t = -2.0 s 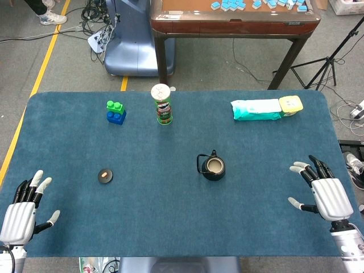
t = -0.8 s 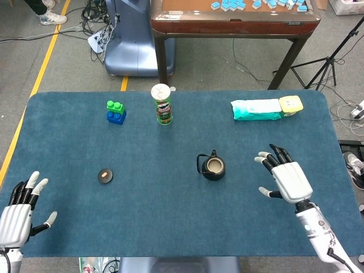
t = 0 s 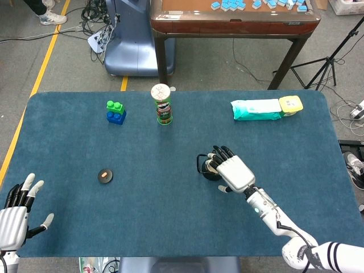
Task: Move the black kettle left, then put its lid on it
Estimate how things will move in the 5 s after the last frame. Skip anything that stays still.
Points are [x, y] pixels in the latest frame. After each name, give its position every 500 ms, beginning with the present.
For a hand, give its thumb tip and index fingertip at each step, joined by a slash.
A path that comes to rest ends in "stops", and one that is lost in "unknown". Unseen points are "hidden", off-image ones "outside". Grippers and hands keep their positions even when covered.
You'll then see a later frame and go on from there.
black kettle: [213, 167] [213, 167] [213, 167] [214, 167] [220, 171] [220, 172] [221, 173] [225, 176] stops
left robot hand: [52, 215]/[42, 182] [51, 216]/[40, 183] [51, 217]/[40, 183] [54, 216]/[45, 183] [57, 216]/[48, 182] stops
right robot hand: [220, 187]/[207, 163] [208, 183]/[197, 159] [204, 175]/[195, 154] [210, 176]/[202, 154] [217, 195]/[206, 173] [221, 192]/[210, 169] [220, 193]/[207, 168] [229, 196]/[216, 170] [227, 193]/[215, 168] [227, 187]/[217, 164] [231, 180]/[227, 163]

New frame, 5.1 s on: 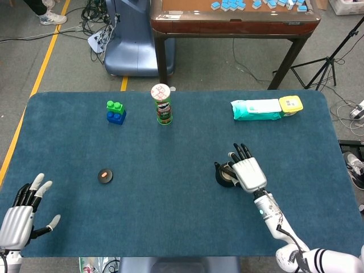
black kettle: [227, 175] [226, 175] [226, 171] [200, 173] [175, 171] [157, 170] [148, 174] stops
left robot hand: [59, 216]/[51, 182] [59, 216]/[51, 182] [60, 216]/[52, 182] [59, 217]/[51, 183] [57, 217]/[49, 183] [53, 219]/[44, 185] [48, 221]/[39, 187] [48, 219]/[39, 185] [53, 213]/[46, 180] [69, 203]/[72, 174] [86, 194]/[94, 166]
right robot hand: [232, 179]/[229, 163] [231, 176]/[229, 161] [230, 172]/[228, 158] [205, 168]/[203, 156] [175, 166]/[172, 155] [152, 167]/[150, 156] [145, 167]/[141, 156] [151, 167]/[142, 147] [170, 168]/[160, 136] [215, 164]/[210, 130] [244, 165]/[245, 128]

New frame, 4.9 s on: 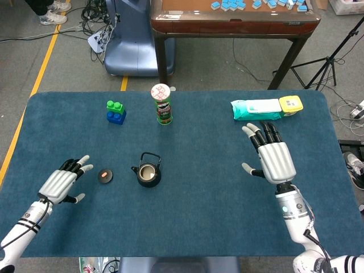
round black lid with wooden knob: [105, 176] [105, 176] [105, 176] [105, 176] [105, 176] [106, 175] [106, 174] [102, 172] [108, 168] [131, 171] [143, 172]
left robot hand: [84, 195]/[92, 167] [95, 188]/[103, 163] [102, 185]/[109, 164] [102, 185]/[110, 163] [103, 184]/[109, 163] [103, 183]/[109, 163] [105, 183]/[109, 164] [100, 181]/[105, 163] [106, 178]/[112, 159] [127, 181]/[136, 161] [139, 181]/[147, 163]
right robot hand: [243, 164]/[243, 128] [248, 166]/[250, 130] [253, 167]/[256, 130] [255, 167]/[258, 131] [258, 167]/[262, 130] [260, 166]/[265, 130] [261, 165]/[268, 129] [262, 165]/[268, 129] [264, 164]/[271, 127] [270, 162]/[279, 125] [275, 162]/[284, 126]

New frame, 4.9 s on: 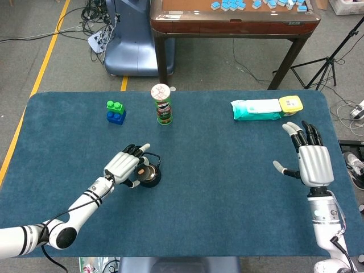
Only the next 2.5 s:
left robot hand: [138, 182]/[147, 163] [140, 180]/[148, 161] [142, 181]/[150, 162] [142, 181]/[149, 162] [143, 180]/[152, 156] [125, 176]/[133, 146]
right robot hand: [274, 162]/[284, 126] [277, 163]/[287, 126] [279, 163]/[289, 127] [279, 163]/[290, 127] [280, 163]/[291, 126] [286, 162]/[298, 125]

